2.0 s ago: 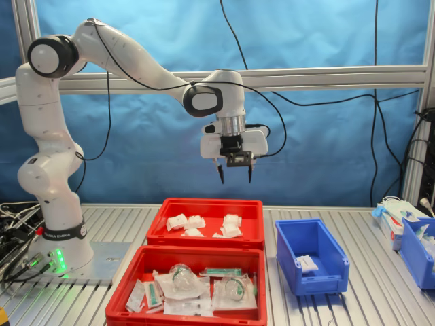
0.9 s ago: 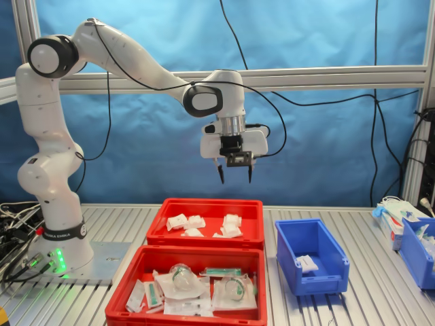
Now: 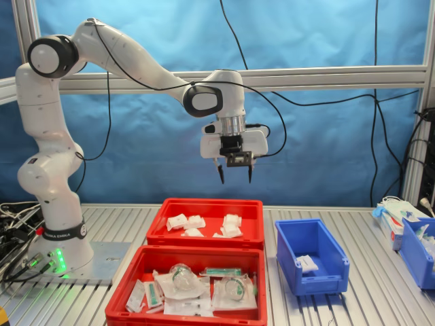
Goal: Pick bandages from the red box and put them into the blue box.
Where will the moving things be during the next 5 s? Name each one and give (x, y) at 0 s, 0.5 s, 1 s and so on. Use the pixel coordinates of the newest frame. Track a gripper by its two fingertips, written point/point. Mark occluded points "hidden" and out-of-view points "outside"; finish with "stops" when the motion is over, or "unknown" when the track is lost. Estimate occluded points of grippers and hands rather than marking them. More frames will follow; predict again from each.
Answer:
gripper: (224, 180)/(249, 178) (224, 180)/(249, 178) (224, 180)/(249, 178) (222, 183)/(247, 182) (224, 191)/(250, 191) (227, 206)/(252, 205) (225, 217)/(249, 218) (223, 220)/(248, 221) (222, 222)/(246, 224) (216, 228)/(239, 230) (213, 230)/(237, 231)

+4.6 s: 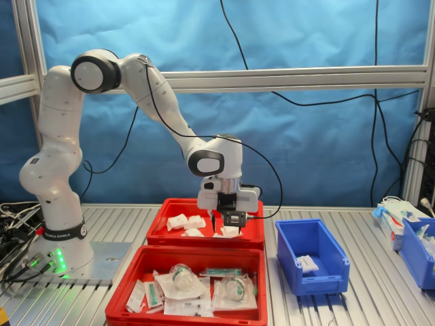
gripper: (215, 229)/(239, 230) (212, 229)/(236, 231) (210, 228)/(233, 229) (211, 228)/(234, 229) (213, 233)/(236, 233) (213, 240)/(236, 240) (213, 243)/(236, 244) (214, 244)/(236, 244) (218, 244)/(232, 244) (223, 244)/(228, 244) (223, 244)/(228, 244)

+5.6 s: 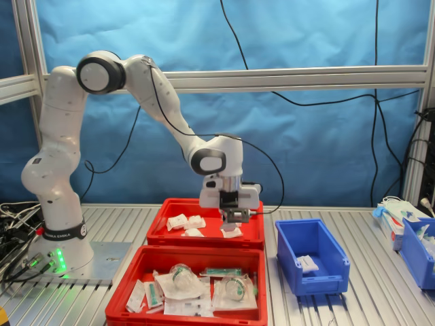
white wrapped bandage: (229, 225) (237, 201) (251, 185) (274, 184) (293, 190) (301, 202) (309, 213) (310, 225) (311, 237) (313, 249) (317, 270)
gripper: (226, 229)/(231, 229) (233, 204)/(239, 205) (249, 187)/(255, 187) (273, 179)/(279, 179) (294, 191)/(300, 191) (305, 207)/(311, 207) (306, 213)/(312, 213) (306, 212)/(313, 212) (307, 212)/(313, 212) (306, 212)/(314, 212) (299, 212)/(322, 212)

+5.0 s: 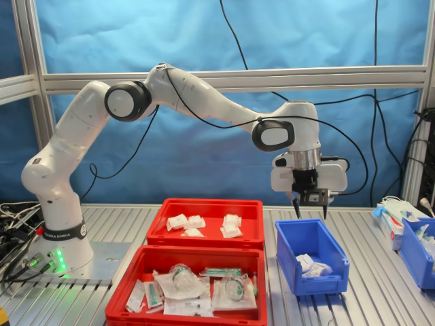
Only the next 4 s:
gripper: (299, 212)/(322, 212) (297, 212)/(324, 212) (306, 207)/(333, 204) (296, 200)/(323, 197) (271, 190)/(298, 188) (241, 172)/(268, 173) (231, 164)/(257, 165) (223, 159)/(249, 159) (221, 159)/(247, 159)

